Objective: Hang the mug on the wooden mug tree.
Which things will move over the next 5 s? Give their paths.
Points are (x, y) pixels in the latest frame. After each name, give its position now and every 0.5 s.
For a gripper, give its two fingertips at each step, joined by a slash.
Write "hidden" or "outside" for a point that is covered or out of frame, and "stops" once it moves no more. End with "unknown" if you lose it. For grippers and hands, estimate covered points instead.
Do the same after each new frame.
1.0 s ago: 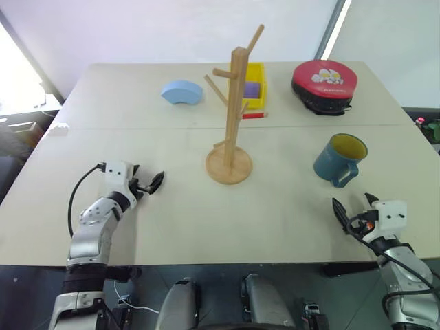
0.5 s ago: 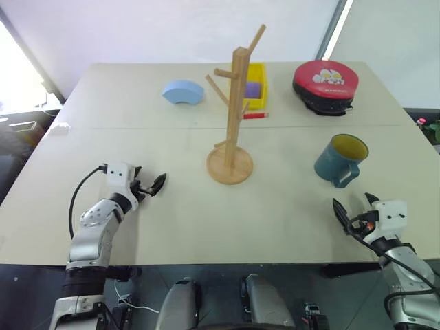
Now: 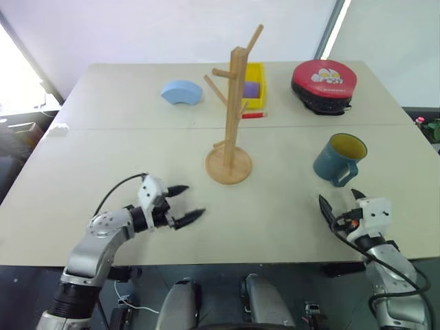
teal mug with yellow interior: (340, 159) (340, 159) (340, 159) (340, 159) (345, 159) (346, 159) (348, 159) (348, 159) (314, 156) (272, 153) (258, 141)
left gripper: (189, 187)/(206, 210) (219, 186)/(234, 214) (219, 186)/(234, 215) (223, 184)/(237, 214) (225, 185)/(239, 215) (225, 186)/(239, 216) (225, 186)/(240, 216) (227, 184)/(241, 214) (220, 179)/(234, 208) (211, 173)/(225, 201) (196, 157)/(212, 184)
right gripper: (319, 195)/(351, 189) (329, 178)/(364, 177) (336, 192)/(355, 192) (327, 177)/(334, 177) (349, 182)/(354, 183) (346, 186)/(372, 188) (352, 183)/(379, 185) (357, 175)/(367, 178) (326, 158)/(331, 157) (289, 140)/(292, 133) (275, 122)/(278, 115)

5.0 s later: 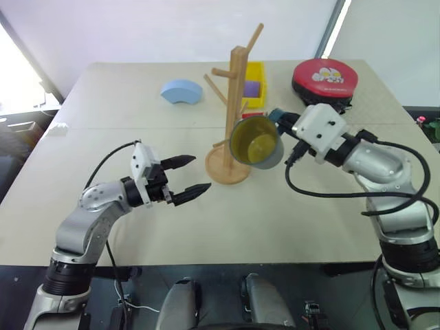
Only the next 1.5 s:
teal mug with yellow interior: (258, 141) (249, 139) (246, 140) (250, 143)
left gripper: (196, 157)/(212, 184) (190, 145)/(207, 171) (187, 138)/(205, 162) (185, 133)/(204, 156)
right gripper: (275, 122)/(278, 115) (263, 118)/(266, 112) (265, 121)/(271, 110) (274, 125)/(285, 109)

